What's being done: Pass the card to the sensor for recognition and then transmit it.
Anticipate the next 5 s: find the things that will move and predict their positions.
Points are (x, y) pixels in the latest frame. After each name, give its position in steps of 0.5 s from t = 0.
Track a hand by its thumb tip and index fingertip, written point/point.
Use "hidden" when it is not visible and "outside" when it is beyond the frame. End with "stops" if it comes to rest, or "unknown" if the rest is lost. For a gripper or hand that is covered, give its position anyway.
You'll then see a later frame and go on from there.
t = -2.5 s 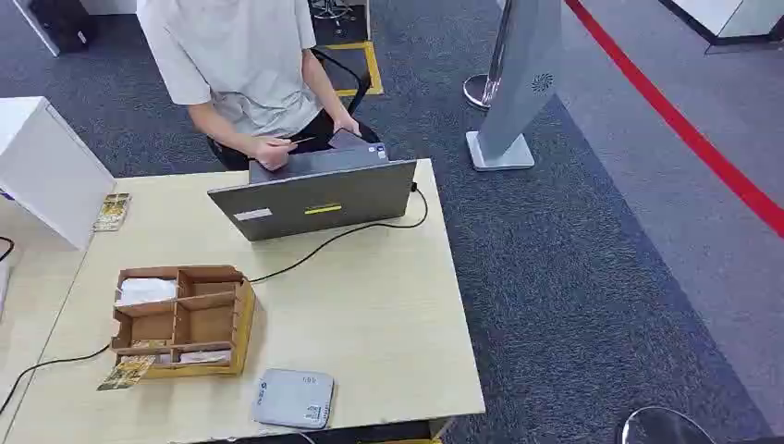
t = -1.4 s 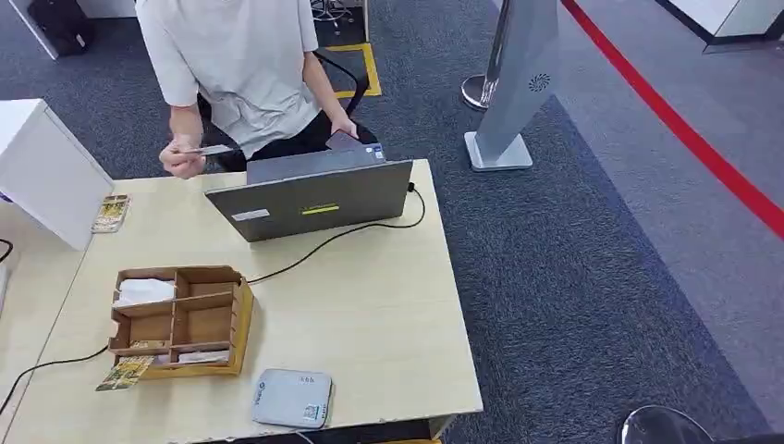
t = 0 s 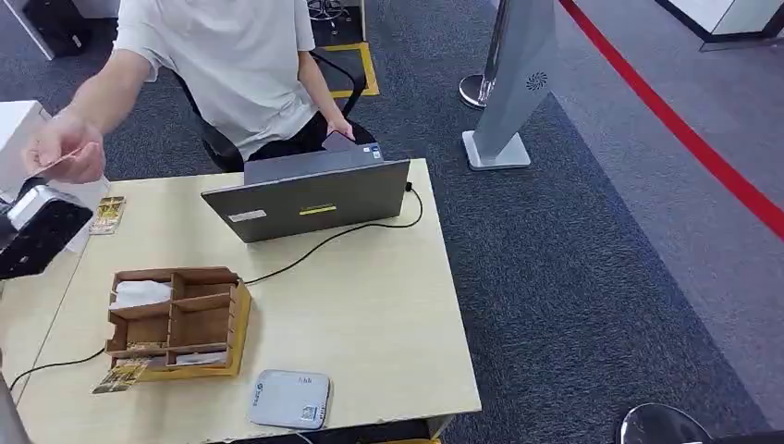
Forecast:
white ID card: (49, 167) (46, 148) (43, 129) (73, 167) (127, 243) (180, 319) (224, 367) (246, 382) (249, 392) (251, 399) (255, 405)
human hand on the left: (43, 163)/(66, 166) (47, 145)/(62, 151) (51, 126)/(58, 137) (87, 132)/(88, 143) (144, 154)/(141, 163) (200, 176)/(193, 182) (223, 185)/(215, 190) stops
robot hand: outside outside (33, 128)/(29, 113) (66, 173)/(63, 159) (120, 249)/(118, 236) (174, 325)/(174, 314) (222, 370)/(222, 359) (250, 381)/(248, 370) (256, 388)/(254, 376) (257, 396)/(255, 383) (255, 404)/(254, 392)

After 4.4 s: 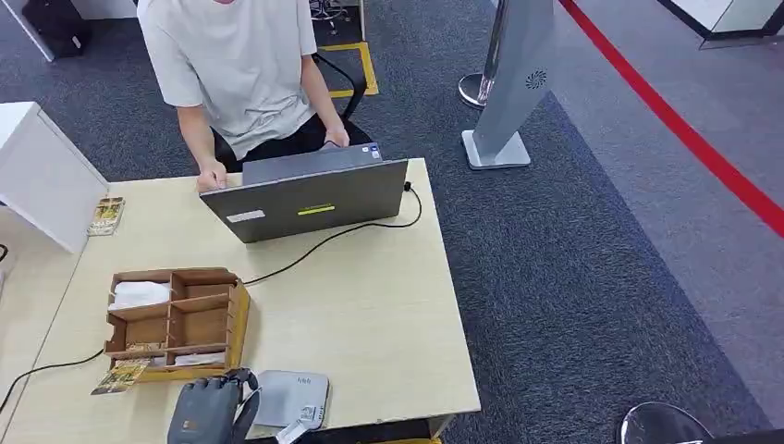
white ID card: (250, 397) (256, 405) (237, 386) (158, 295) (88, 246) (18, 196) (61, 189) (141, 197) (197, 208) stops
human hand on the left: (224, 185)/(216, 190) (224, 185)/(216, 190) (221, 186)/(213, 191) (192, 186)/(186, 195) (105, 169)/(111, 186) (17, 153)/(37, 178) (49, 161)/(63, 177) (135, 177)/(136, 189) (207, 189)/(198, 207) stops
robot hand: (257, 394)/(255, 381) (256, 404)/(255, 391) (234, 389)/(238, 374) (152, 313)/(162, 283) (85, 264)/(89, 234) (18, 215)/(16, 185) (28, 210)/(1, 170) (56, 220)/(2, 155) (116, 270)/(59, 186) (190, 343)/(156, 262) (209, 382)/(193, 294)

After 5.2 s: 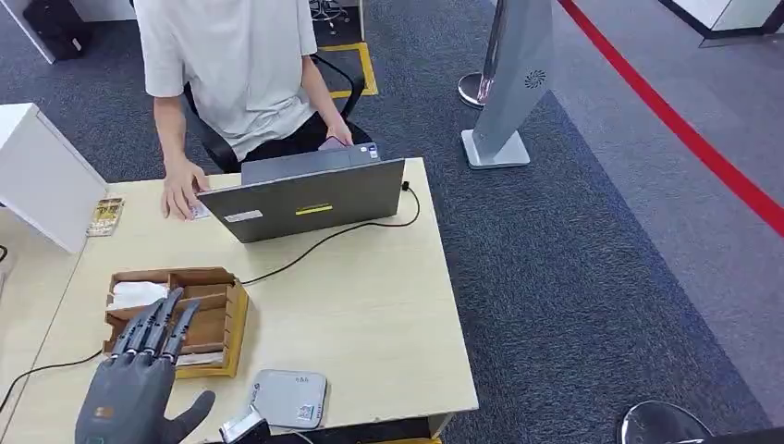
robot hand: (209, 394)/(197, 302) (196, 398)/(183, 307) (171, 395)/(151, 305) (161, 393)/(138, 305) (169, 390)/(146, 307) (176, 392)/(155, 310) (181, 394)/(160, 313) (184, 394)/(165, 313) (178, 384)/(158, 307) stops

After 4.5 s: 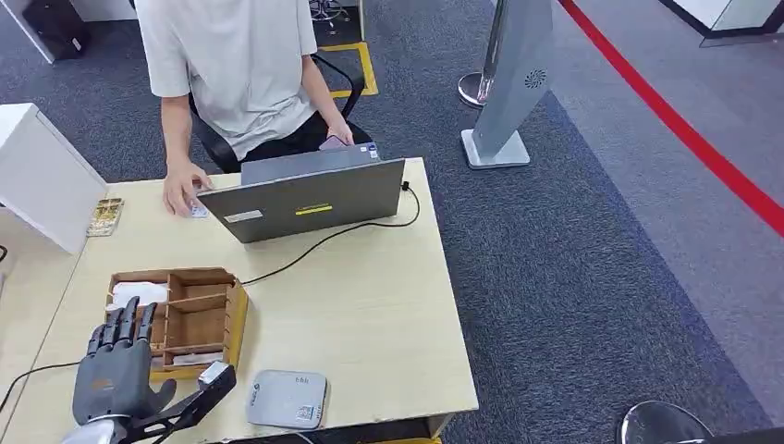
thin key card: (197, 358) (197, 358) (197, 358) (197, 358) (197, 358) (197, 358) (197, 358) (197, 358) (197, 358) (197, 354) (133, 299)
human hand on the left: (211, 188)/(197, 207) (211, 188)/(197, 208) (212, 188)/(197, 208) (212, 188)/(198, 209) (213, 188)/(200, 209) (213, 188)/(200, 209) (213, 188)/(200, 209) (213, 188)/(200, 209) (212, 188)/(200, 209) (211, 188)/(198, 208) (157, 173)/(158, 202)
robot hand: (172, 381)/(154, 303) (175, 380)/(158, 302) (179, 379)/(161, 302) (182, 380)/(164, 302) (184, 380)/(166, 302) (188, 377)/(170, 300) (192, 371)/(183, 316) (194, 363)/(195, 342) (194, 361)/(196, 349) (195, 356)/(199, 343) (136, 302)/(139, 287)

